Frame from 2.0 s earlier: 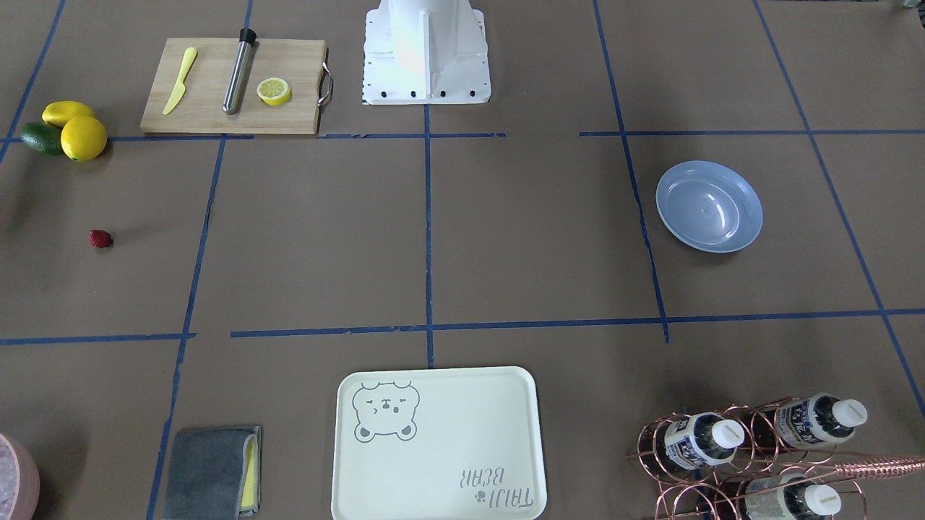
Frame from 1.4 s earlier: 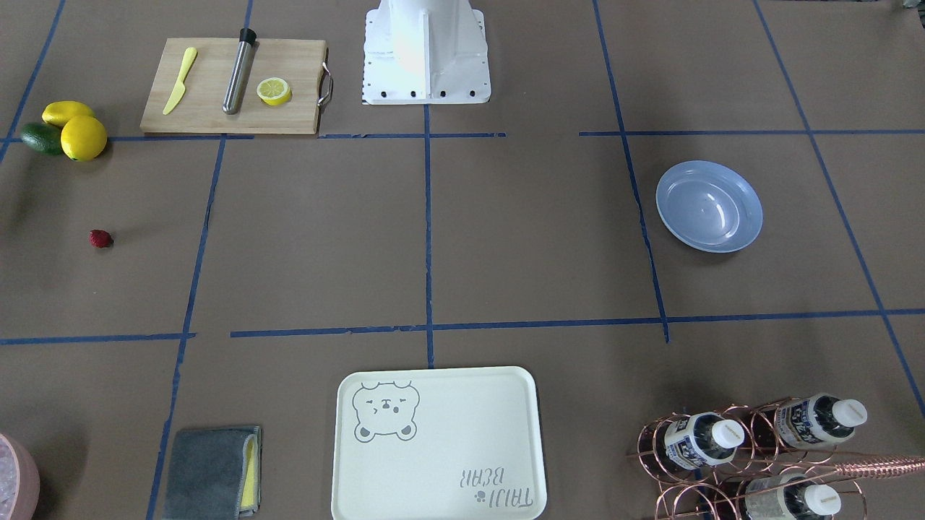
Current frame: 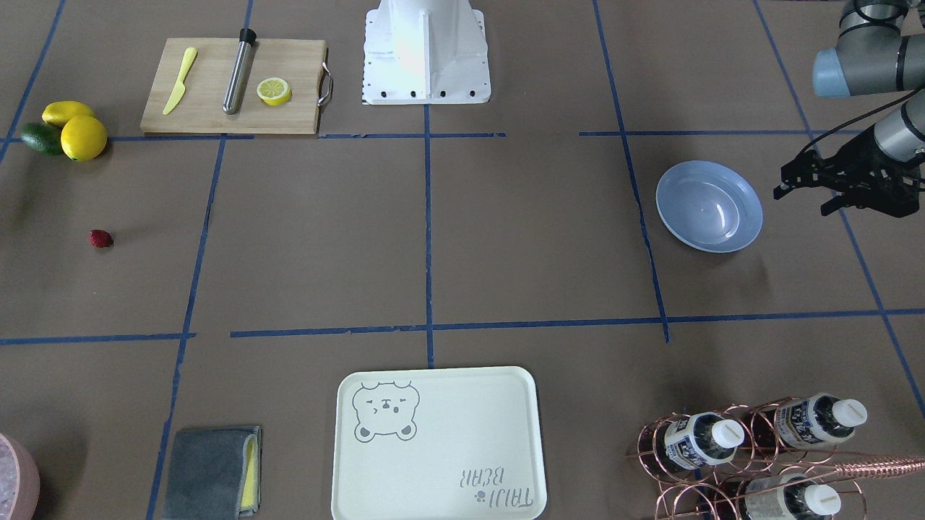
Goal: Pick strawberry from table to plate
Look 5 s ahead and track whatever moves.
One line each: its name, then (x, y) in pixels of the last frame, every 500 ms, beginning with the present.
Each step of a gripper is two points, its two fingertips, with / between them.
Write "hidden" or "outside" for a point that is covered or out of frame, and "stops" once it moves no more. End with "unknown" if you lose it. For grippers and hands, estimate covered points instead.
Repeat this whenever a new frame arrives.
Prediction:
blue plate: (710, 207) (710, 207) (710, 207) (706, 207) (675, 214) (621, 214) (532, 203) (442, 193) (423, 203) stops
robot's left gripper: (820, 211)/(776, 195) (787, 221)/(745, 206) (775, 225)/(738, 210) (763, 229)/(736, 218) (741, 226)/(737, 224) (651, 223)/(649, 222) (496, 194)/(494, 194) (473, 192)/(471, 191) (472, 208)/(470, 208) (473, 211)/(468, 209) (483, 207)/(457, 200)
robot's right gripper: outside outside outside outside outside outside outside outside outside outside (52, 201)/outside

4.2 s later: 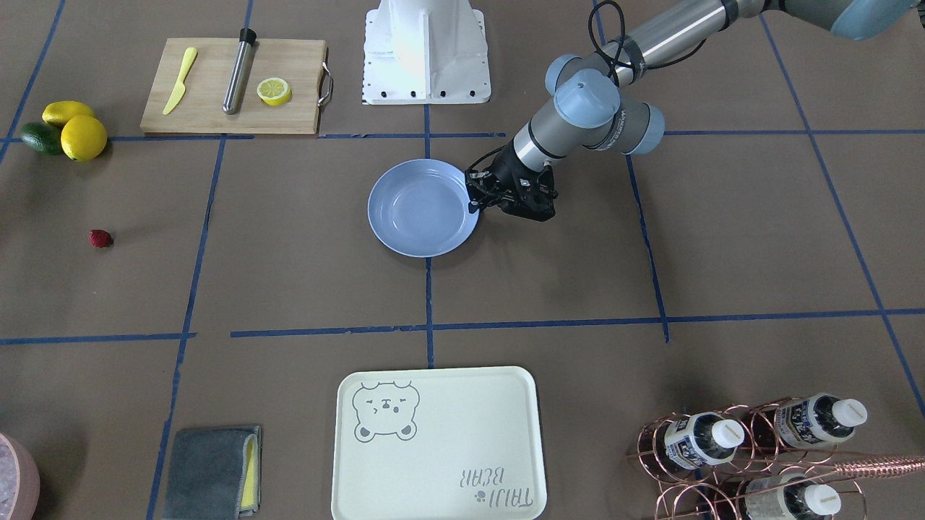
red strawberry: (101, 238) (101, 238) (101, 238) (101, 238) (101, 238) (130, 230) (206, 209) (285, 195) (373, 196) (428, 201) (426, 204)
robot's left gripper: (473, 210)/(470, 210) (476, 210)/(464, 207) (488, 205)/(456, 197) (493, 201)/(455, 191) (495, 204)/(456, 194) (495, 203)/(455, 194) (493, 198)/(453, 186) (528, 186)/(490, 172) (600, 187)/(560, 172) (623, 185)/(584, 172) (624, 187)/(584, 175)
robot's right gripper: outside outside (78, 214)/(22, 223) (106, 238)/(53, 244) (121, 237)/(70, 244) (121, 243)/(100, 246) (163, 223)/(145, 225) (330, 187)/(314, 186) (425, 193)/(408, 189) (437, 209)/(421, 204) (431, 215)/(416, 210)

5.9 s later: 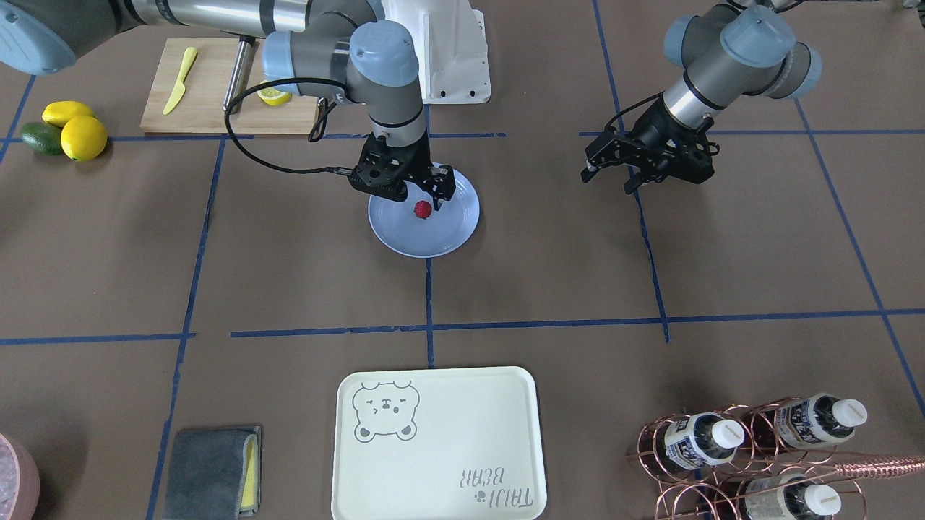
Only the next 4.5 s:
robot's left gripper: (623, 191)/(584, 179) (683, 200)/(641, 186) (807, 204)/(757, 185) outside/(881, 174) outside outside/(922, 143) outside/(919, 138) stops
robot's right gripper: (434, 208)/(396, 197) (303, 184)/(252, 178) (97, 192)/(34, 196) outside outside outside outside stops

